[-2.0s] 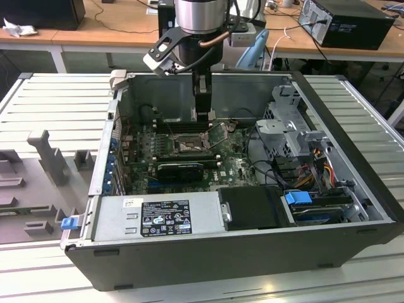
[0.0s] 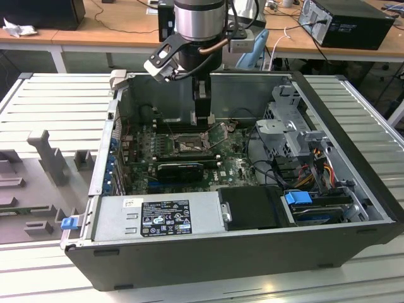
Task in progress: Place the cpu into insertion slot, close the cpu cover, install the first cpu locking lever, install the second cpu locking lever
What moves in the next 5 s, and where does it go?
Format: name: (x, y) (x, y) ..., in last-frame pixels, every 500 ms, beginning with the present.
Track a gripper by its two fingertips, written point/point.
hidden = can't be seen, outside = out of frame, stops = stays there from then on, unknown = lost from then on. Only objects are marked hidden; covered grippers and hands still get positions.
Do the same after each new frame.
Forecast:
square silver CPU: (203, 119) (203, 120) (203, 120) (202, 121) (202, 122) (201, 126) (197, 131) (194, 136) (191, 140) stops
gripper: (202, 126)/(201, 113) (202, 126)/(201, 113) (202, 127)/(201, 114) (202, 128)/(201, 114) (202, 129)/(201, 116) (201, 132)/(200, 119) (199, 137)/(198, 124) (192, 144)/(191, 131) (190, 146)/(189, 133) stops

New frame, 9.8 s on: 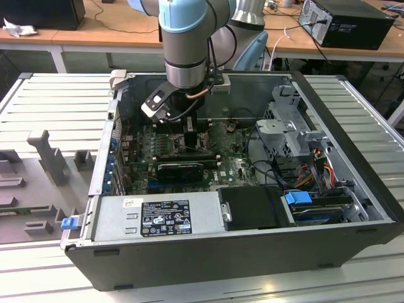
gripper: (191, 151)/(189, 137) (191, 151)/(189, 137) (191, 151)/(189, 137) (191, 148)/(189, 134) (191, 144)/(190, 136) (190, 139)/(190, 139) (190, 137)/(190, 137) (191, 137)/(191, 136) (194, 137)/(194, 137) (195, 135)/(195, 135) (196, 130)/(195, 130)

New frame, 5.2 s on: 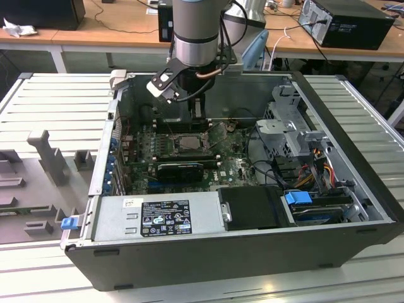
gripper: (196, 129)/(196, 129) (196, 129)/(196, 129) (199, 129)/(199, 129) (200, 129)/(200, 129) (201, 128)/(201, 128) (201, 127)/(201, 127) (202, 127)/(202, 127) (204, 127)/(204, 126) (206, 127)/(206, 126) stops

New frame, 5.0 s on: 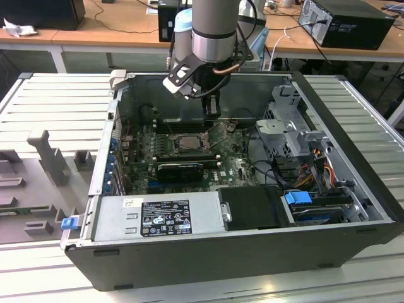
gripper: (208, 127)/(208, 126) (211, 127)/(211, 126) (214, 127)/(214, 126) (219, 127)/(219, 127) (223, 127)/(223, 127) (229, 127)/(229, 127) (233, 127)/(233, 127) (232, 129)/(232, 128) (229, 129)/(229, 129) stops

